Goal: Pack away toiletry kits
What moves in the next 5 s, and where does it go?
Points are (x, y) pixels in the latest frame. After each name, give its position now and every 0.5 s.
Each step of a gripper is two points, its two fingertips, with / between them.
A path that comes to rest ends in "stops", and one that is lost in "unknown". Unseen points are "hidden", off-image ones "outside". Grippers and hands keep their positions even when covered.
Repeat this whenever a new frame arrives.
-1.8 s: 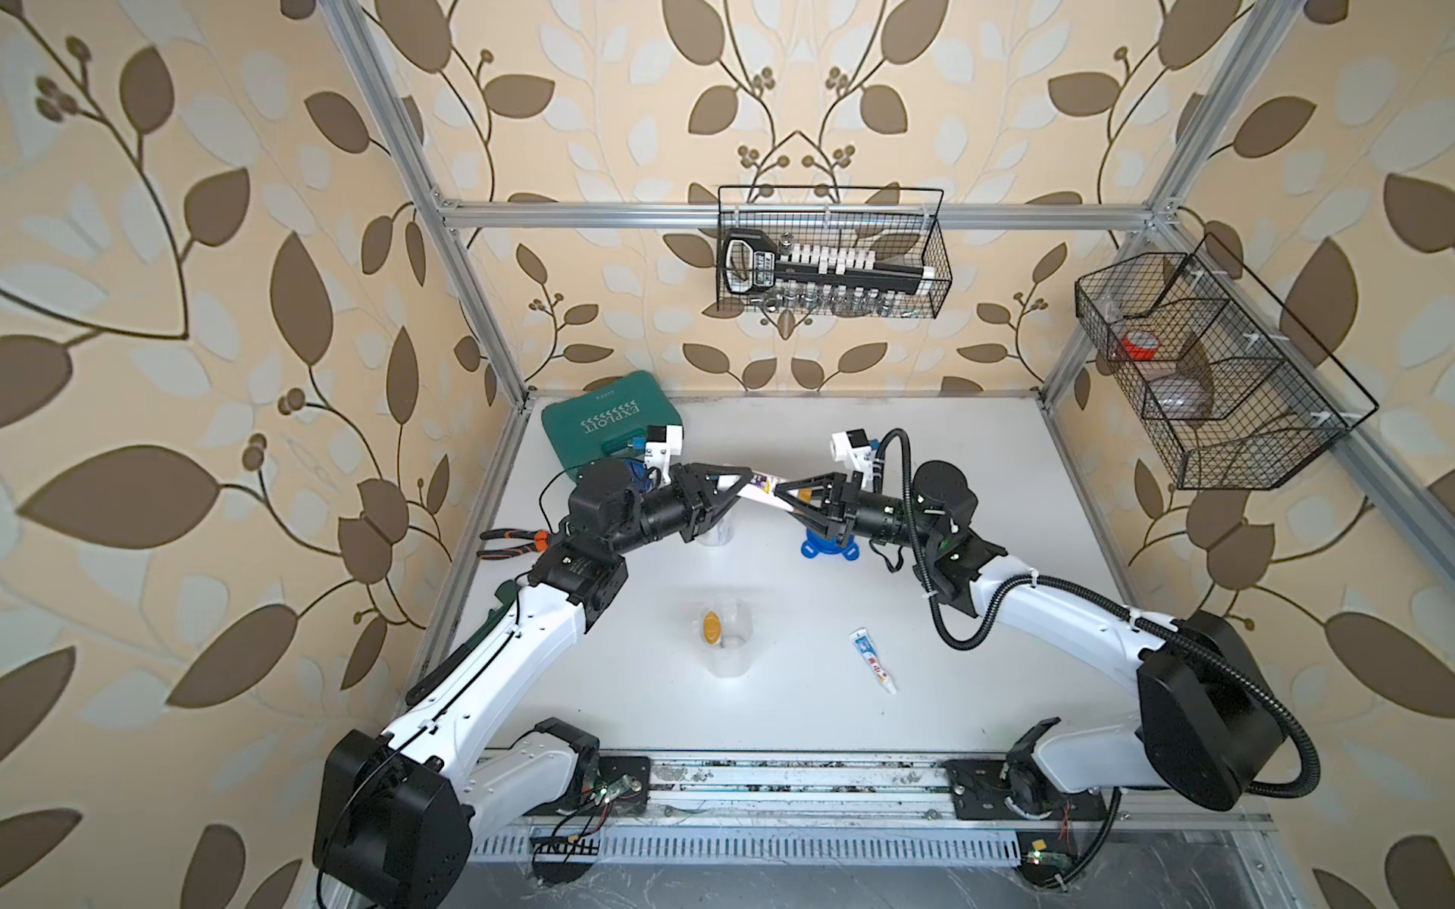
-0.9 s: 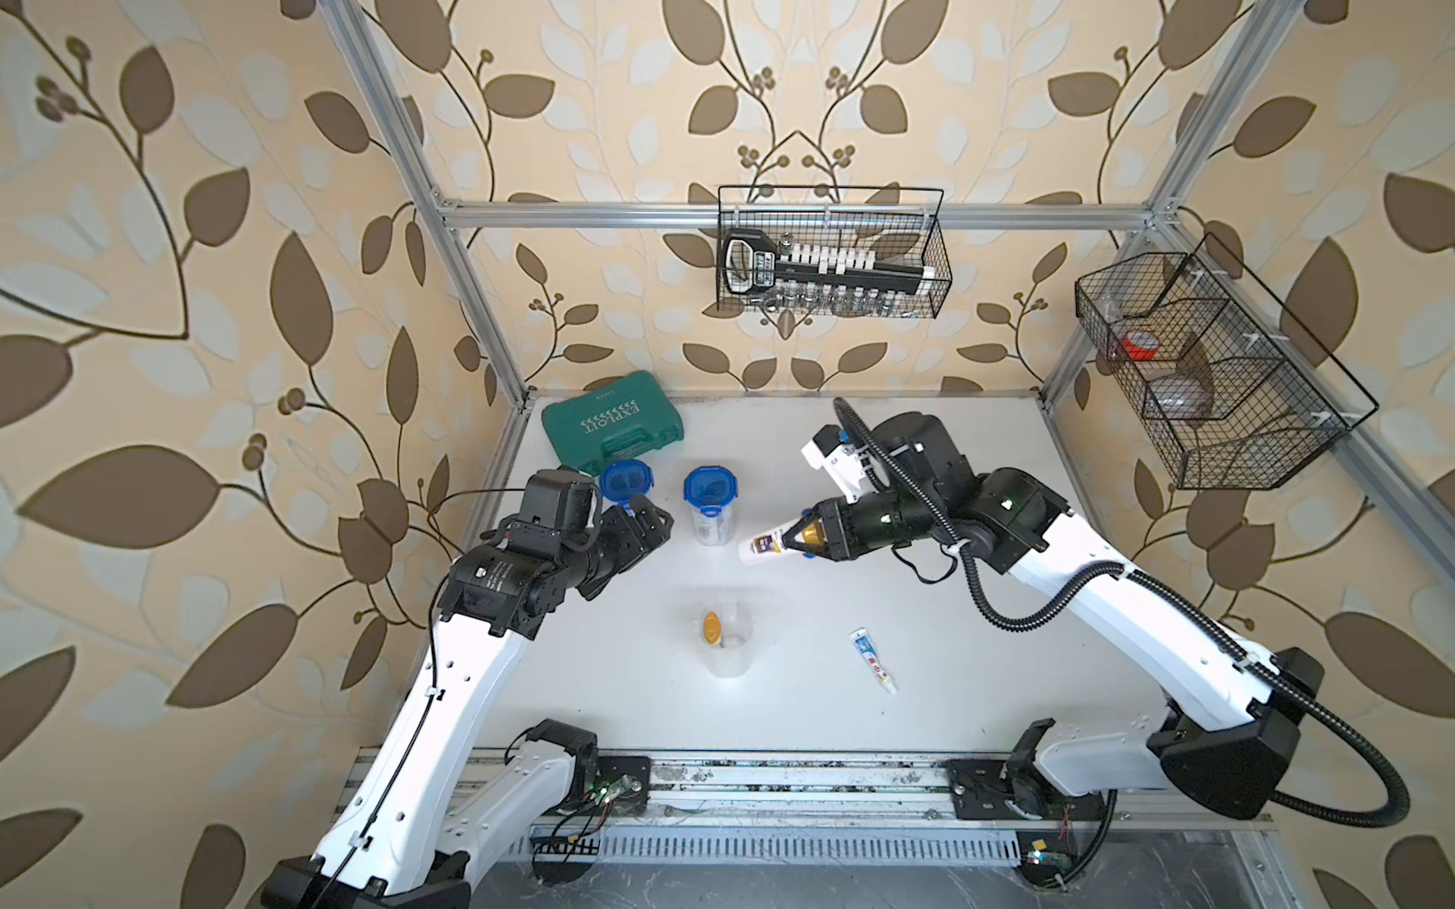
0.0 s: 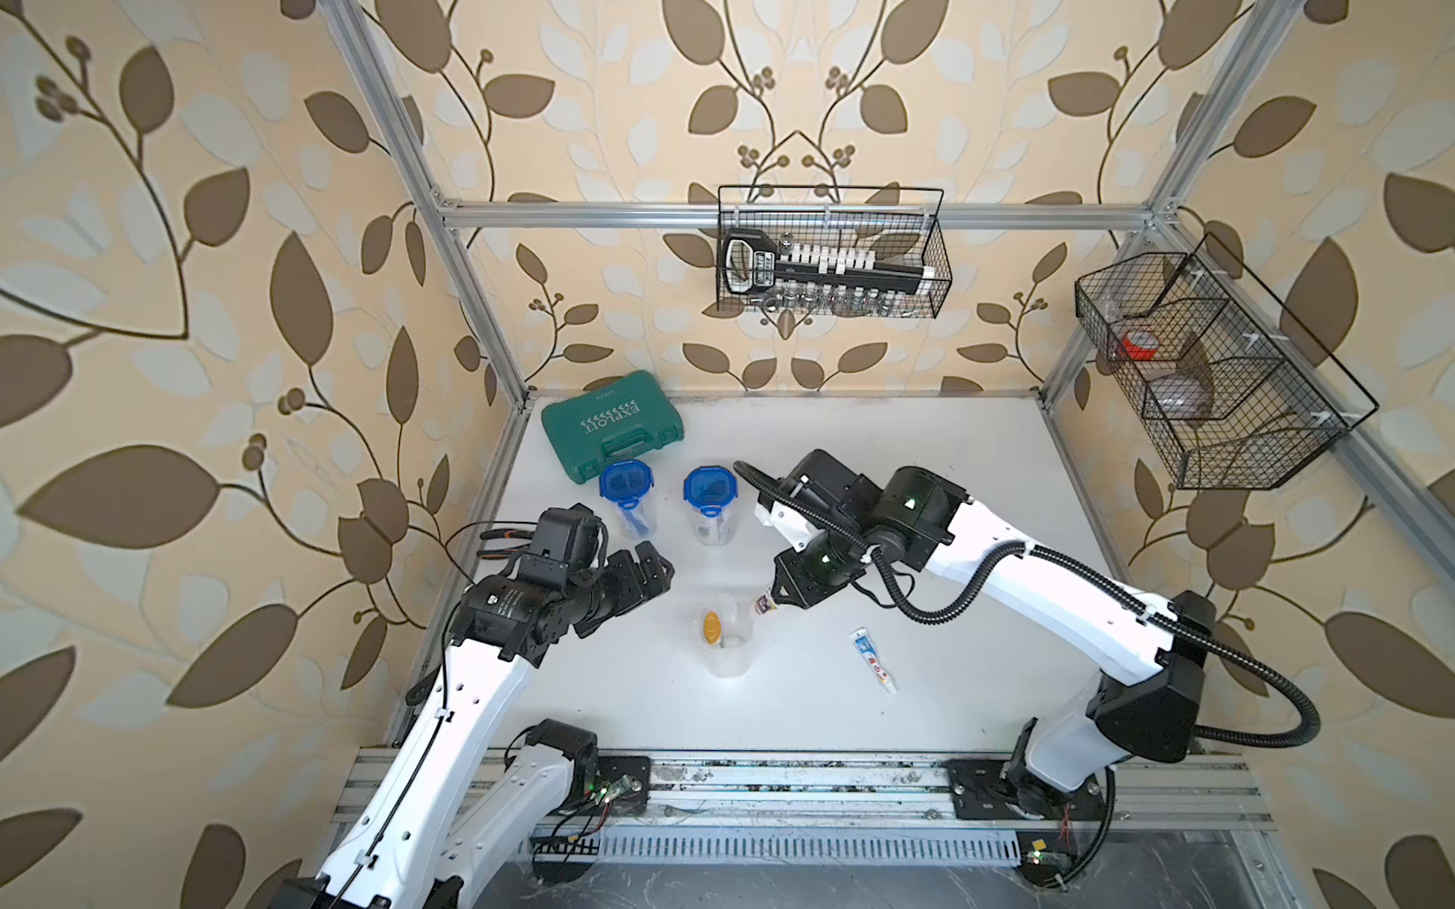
white bottle with orange cap: (773, 598) (748, 593) (738, 606) (732, 616) (732, 620) (730, 618) stops
small toothpaste tube: (873, 659) (873, 659) (873, 659) (873, 659) (873, 659) (873, 659) (873, 659) (873, 659) (867, 655) (862, 651) (814, 593)
robot's left gripper: (617, 600)/(670, 570) (622, 602)/(675, 571) (616, 613)/(671, 583) (609, 623)/(667, 592) (610, 625)/(667, 593) (609, 627)/(666, 594) (613, 622)/(669, 589) (624, 611)/(679, 581) (630, 603)/(683, 574) (632, 591)/(686, 562) (683, 584)/(732, 559)
robot's right gripper: (776, 597)/(787, 591) (749, 592)/(760, 585) (742, 604)/(754, 597) (733, 611)/(744, 603) (736, 605)/(747, 597) (723, 601)/(737, 588) (748, 593)/(773, 575) (862, 631)/(910, 628) (856, 669)/(899, 665) (866, 677)/(876, 676) (815, 618)/(817, 616)

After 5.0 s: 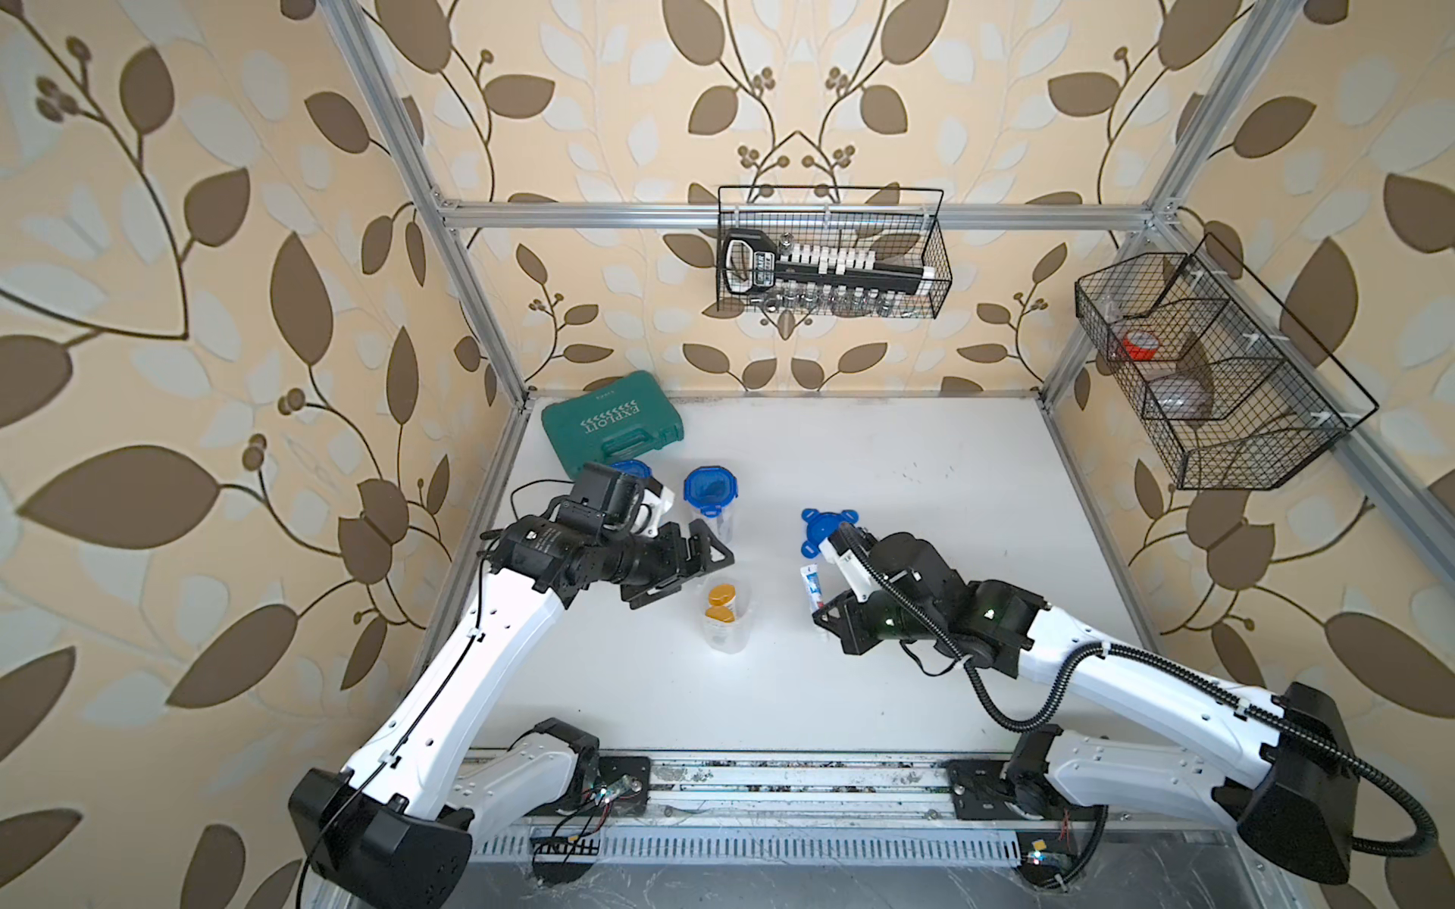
small toothpaste tube: (814, 593) (753, 595) (743, 602) (730, 607) (734, 604) (737, 601) (737, 607) (737, 616) stops
robot's left gripper: (683, 584)/(732, 559) (732, 572)/(769, 554) (753, 574)/(762, 570) (739, 573)/(742, 573) (709, 548)/(711, 548) (733, 540)/(735, 540) (739, 552)/(741, 552) (743, 570)/(747, 571) (722, 569)/(764, 579) (685, 529)/(748, 519) (654, 534)/(718, 519)
robot's right gripper: (815, 618)/(817, 616) (753, 607)/(755, 606) (743, 609)/(744, 608) (735, 602)/(748, 592) (790, 552)/(826, 544) (836, 543)/(879, 548) (845, 543)/(893, 552) (856, 547)/(907, 559) (871, 521)/(924, 534) (880, 525)/(936, 521) (883, 535)/(935, 539)

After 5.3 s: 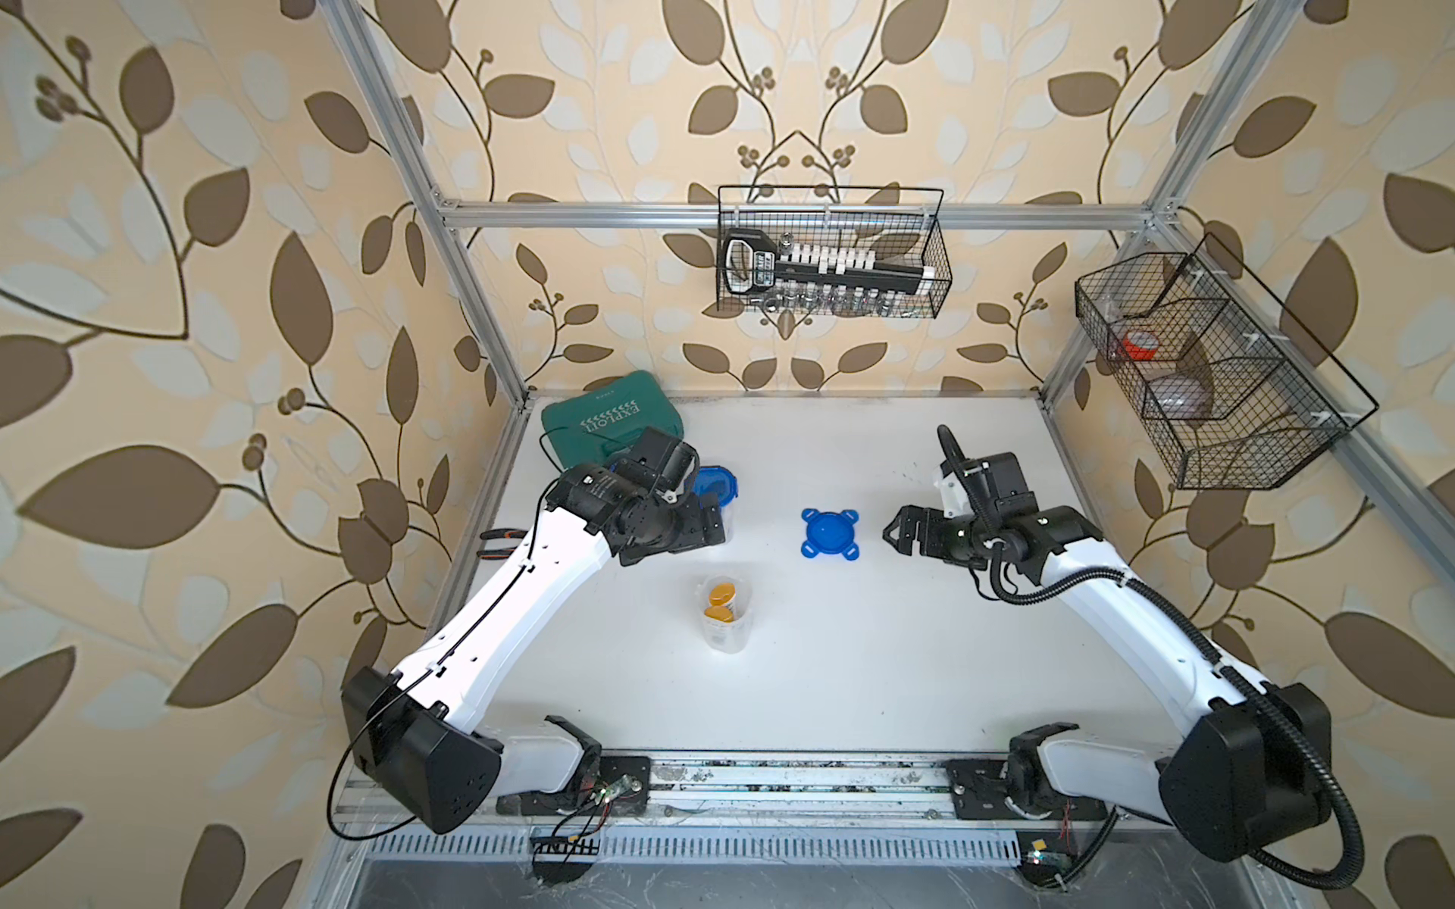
blue lid with four tabs: (830, 534) (830, 534) (830, 534) (830, 534) (827, 534) (827, 538) (831, 546) (856, 582) (864, 593) stops
robot's left gripper: (656, 544)/(718, 529) (670, 559)/(728, 548) (672, 566)/(725, 552) (663, 535)/(719, 519) (641, 536)/(697, 512) (640, 541)/(695, 513) (627, 545)/(683, 517) stops
robot's right gripper: (886, 534)/(936, 546) (927, 530)/(970, 564) (904, 533)/(949, 563) (825, 504)/(874, 512) (807, 517)/(856, 518) (800, 523)/(849, 519) (808, 533)/(854, 528) (833, 571)/(882, 565) (838, 577)/(890, 568) (833, 584)/(886, 575) (839, 595)/(894, 591)

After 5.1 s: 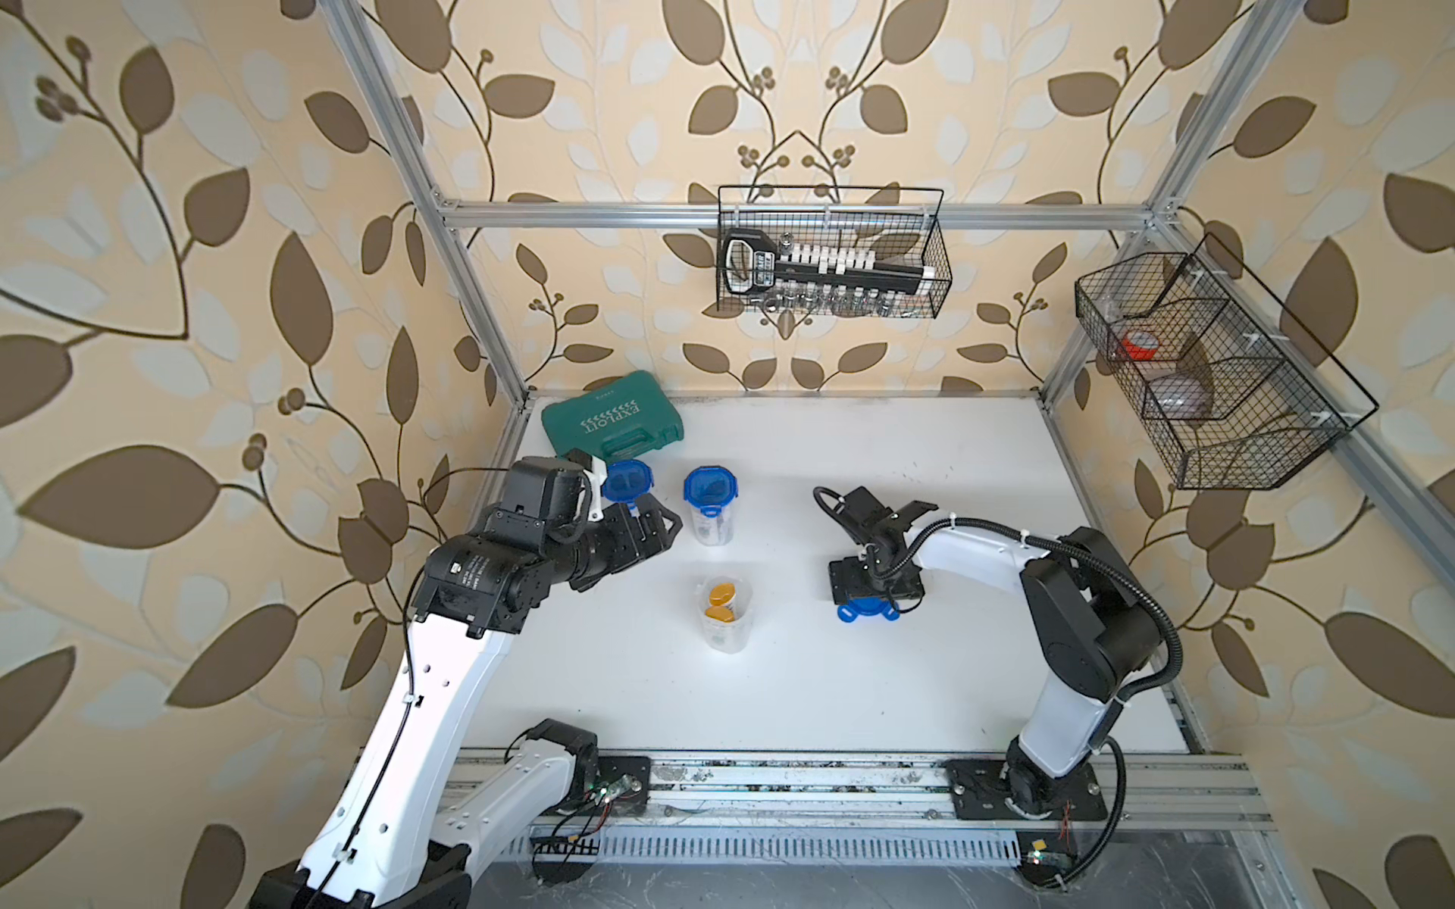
blue lid with four tabs: (864, 595) (865, 595) (863, 593) (862, 584) (822, 574) (757, 565) (746, 584) (742, 590) (737, 591) stops
robot's left gripper: (623, 551)/(678, 522) (625, 556)/(679, 528) (623, 561)/(678, 533) (620, 565)/(676, 537) (617, 579)/(674, 551) (601, 592)/(657, 558) (564, 617)/(620, 575) (562, 629)/(615, 584) (592, 639)/(645, 599) stops
robot's right gripper: (839, 598)/(894, 594) (844, 597)/(889, 594) (843, 597)/(887, 593) (841, 592)/(884, 586) (820, 565)/(863, 551) (733, 578)/(777, 553) (723, 599)/(769, 578) (718, 605)/(767, 589) (708, 599)/(757, 585) stops

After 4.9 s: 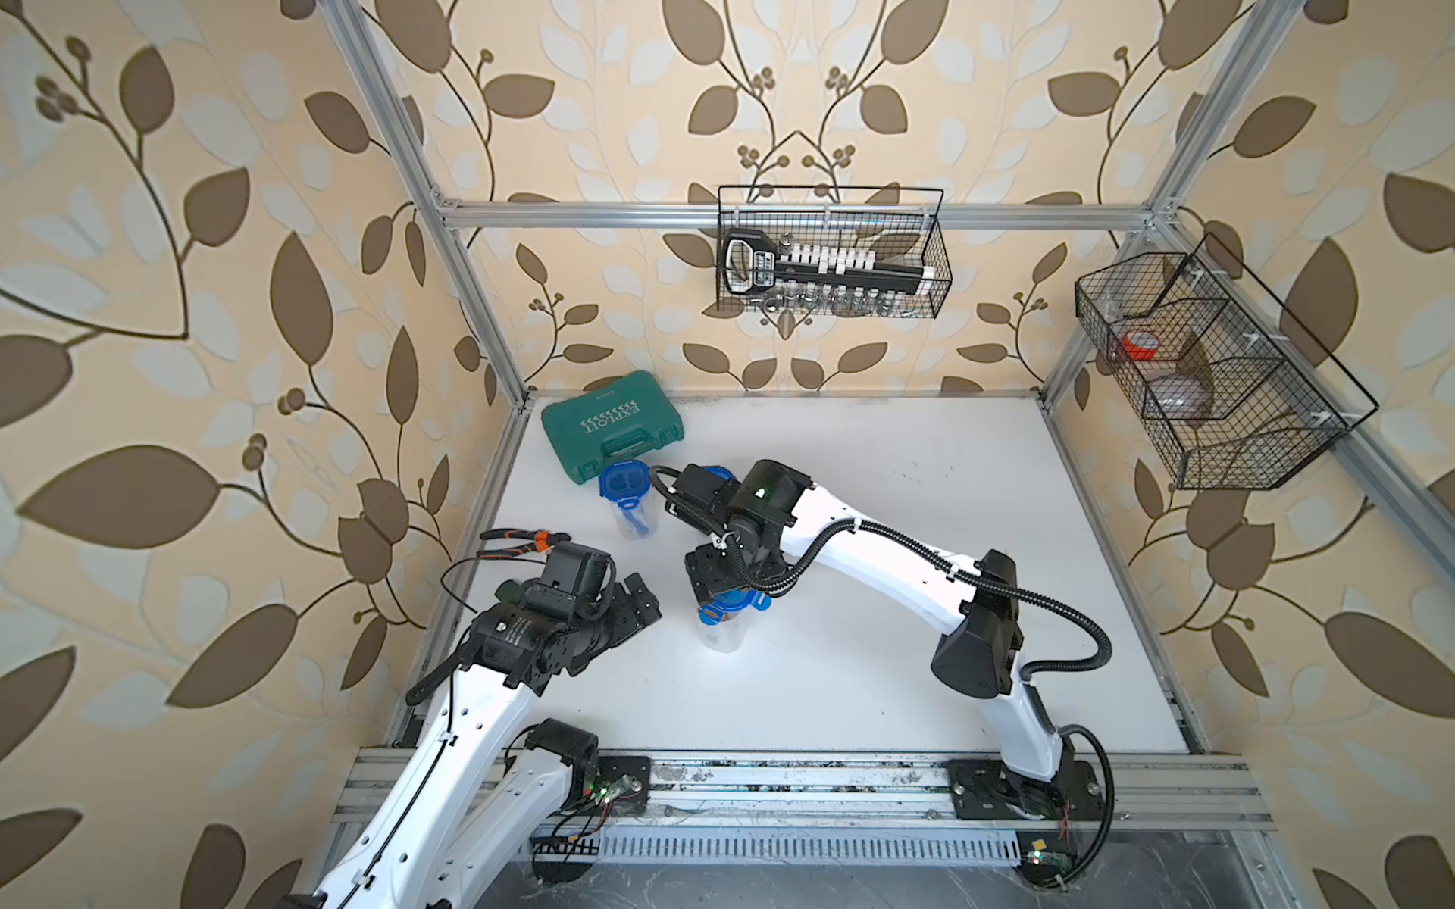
robot's left gripper: (600, 638)/(654, 602) (593, 636)/(650, 601) (591, 638)/(650, 606) (590, 633)/(650, 604) (621, 632)/(662, 600) (650, 632)/(678, 603) (664, 631)/(688, 603) (686, 642)/(713, 616) (668, 634)/(698, 608) (640, 637)/(676, 615) (635, 637)/(671, 614)

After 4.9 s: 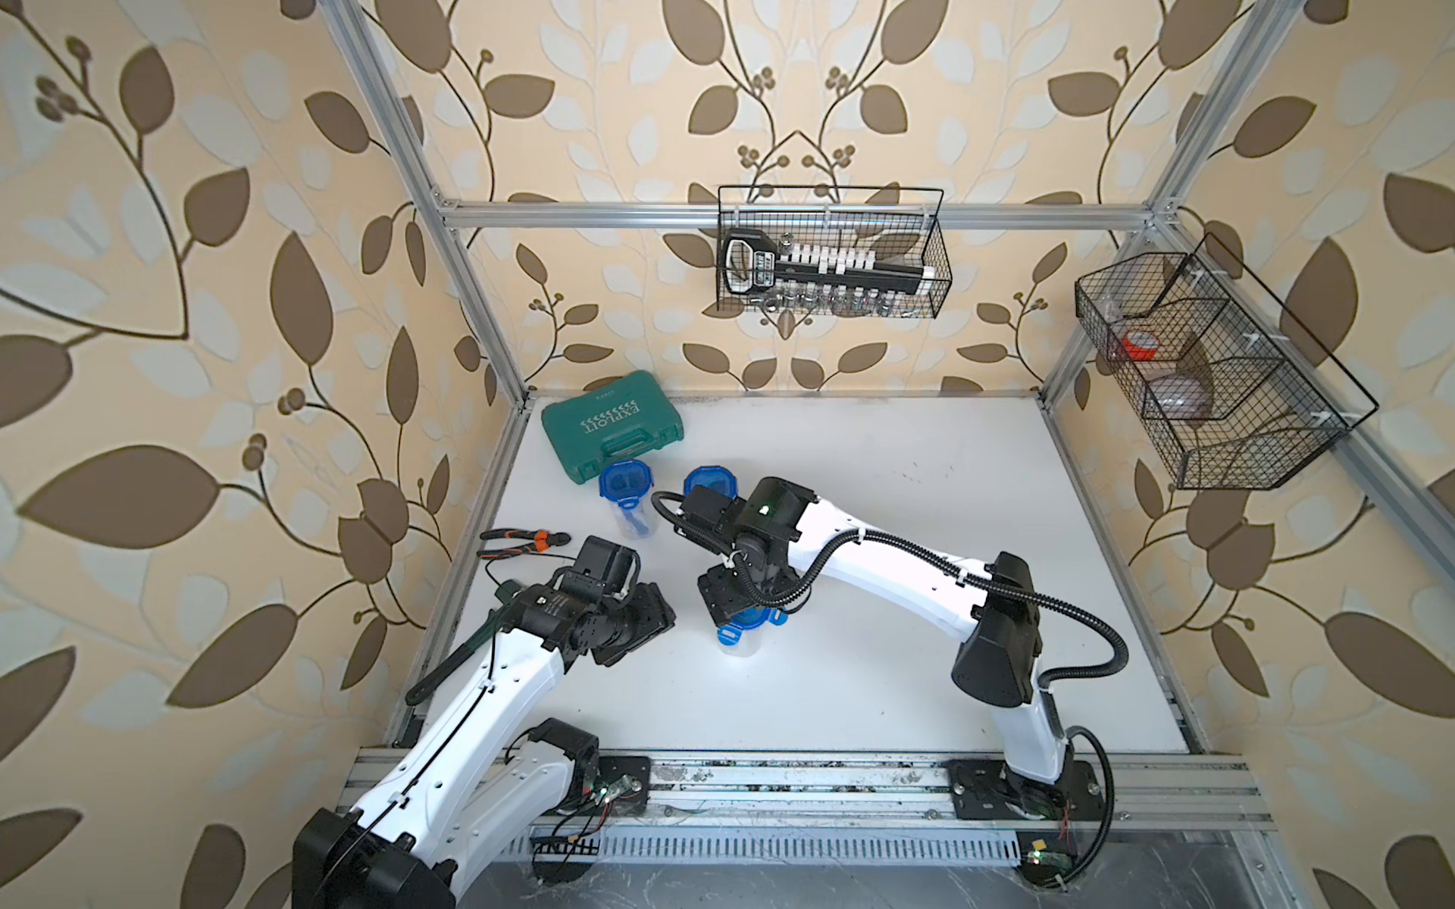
robot's left gripper: (636, 638)/(672, 615) (636, 636)/(671, 613) (637, 635)/(672, 611) (637, 635)/(672, 611) (636, 635)/(672, 612) (635, 634)/(673, 610) (634, 629)/(674, 603) (623, 615)/(669, 590) (661, 585)/(711, 575) (663, 586)/(712, 584) (673, 585)/(719, 585)
robot's right gripper: (720, 616)/(769, 595) (721, 616)/(769, 596) (717, 617)/(766, 595) (716, 616)/(765, 594) (719, 623)/(767, 599) (716, 621)/(767, 595) (715, 621)/(772, 590) (714, 614)/(771, 584) (794, 618)/(844, 612) (778, 623)/(819, 620) (778, 615)/(817, 613)

